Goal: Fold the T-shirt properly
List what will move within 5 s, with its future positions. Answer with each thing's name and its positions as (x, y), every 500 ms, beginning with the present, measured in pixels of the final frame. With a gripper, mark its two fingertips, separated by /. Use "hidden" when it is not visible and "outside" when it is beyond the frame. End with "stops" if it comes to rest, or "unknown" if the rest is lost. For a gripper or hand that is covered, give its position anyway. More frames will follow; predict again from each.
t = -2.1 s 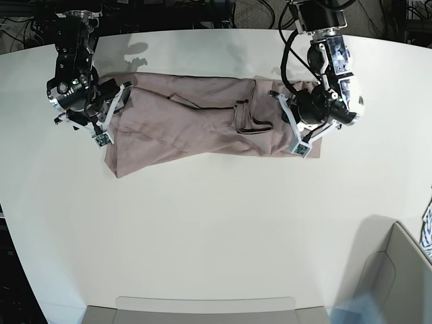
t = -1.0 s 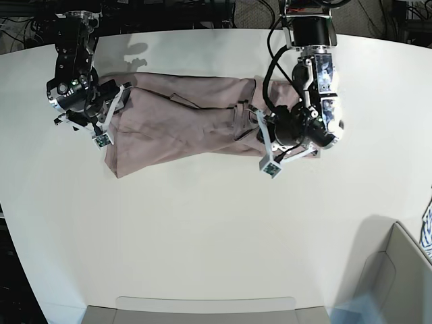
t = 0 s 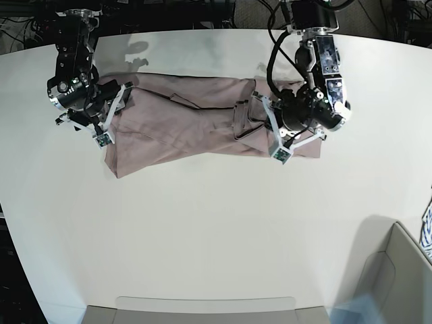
mauve T-shirt: (205, 119) (205, 119) (205, 119) (205, 119) (205, 119) (205, 119) (210, 118) (213, 122) (220, 126) (230, 127) (238, 127)
robot's left gripper: (269, 123)/(269, 123) (266, 125)/(266, 125) (251, 137)/(251, 137) (244, 153)/(243, 152) (250, 132)/(250, 132) (255, 129)/(255, 128) (257, 126)/(256, 126) (295, 127)/(295, 127) (335, 104)/(334, 104) (347, 99)/(347, 99) (347, 99)/(346, 99)
robot's right gripper: (116, 112)/(98, 120) (116, 112)/(98, 120) (116, 113)/(98, 120) (122, 129)/(104, 136) (103, 135)/(89, 137) (121, 129)/(109, 130) (156, 126)/(148, 128) (116, 142)/(113, 141) (184, 145)/(180, 144) (231, 146)/(227, 145) (251, 142)/(242, 142)

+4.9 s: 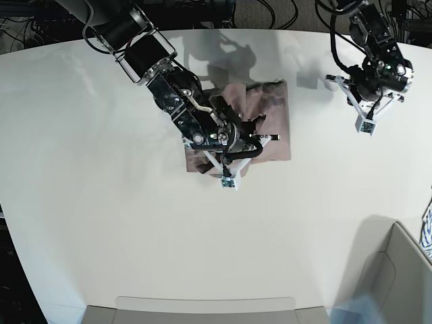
mauve T-shirt: (238, 127) (240, 125) (242, 122) (243, 122) (247, 122) (248, 123) (247, 124) (245, 129) (244, 135) (251, 138) (263, 141)
robot's left gripper: (347, 99)/(347, 99) (341, 90)/(341, 90) (341, 89)/(340, 89) (341, 92)/(340, 92) (342, 95)/(341, 95) (346, 115)/(346, 115) (274, 111)/(274, 110) (279, 101)/(278, 101) (290, 154)/(289, 153) (223, 99)/(222, 99) (282, 113)/(281, 113)
robot's right gripper: (247, 144)/(243, 144) (284, 121)/(269, 125) (301, 142)/(285, 150) (244, 132)/(244, 132) (263, 190)/(263, 190) (220, 191)/(220, 191) (168, 156)/(168, 156) (187, 120)/(186, 120) (195, 113)/(194, 113) (164, 158)/(164, 158) (209, 117)/(209, 117)

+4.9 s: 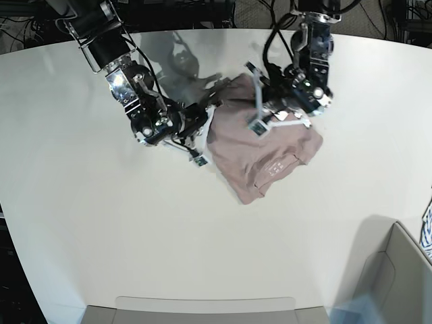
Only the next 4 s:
mauve T-shirt: (262, 138) (269, 149) (276, 160) (285, 165) (295, 163) (299, 163) stops
robot's left gripper: (262, 100)/(262, 99) (288, 124)/(288, 124) (255, 109)/(255, 109) (322, 130)/(322, 130) (362, 143)/(361, 143) (355, 58)/(355, 58) (331, 7)/(331, 7) outside outside
robot's right gripper: (202, 126)/(202, 126) (201, 108)/(201, 108) (133, 96)/(133, 96) (132, 86)/(131, 86) (140, 66)/(139, 66) (159, 20)/(159, 20) outside outside outside

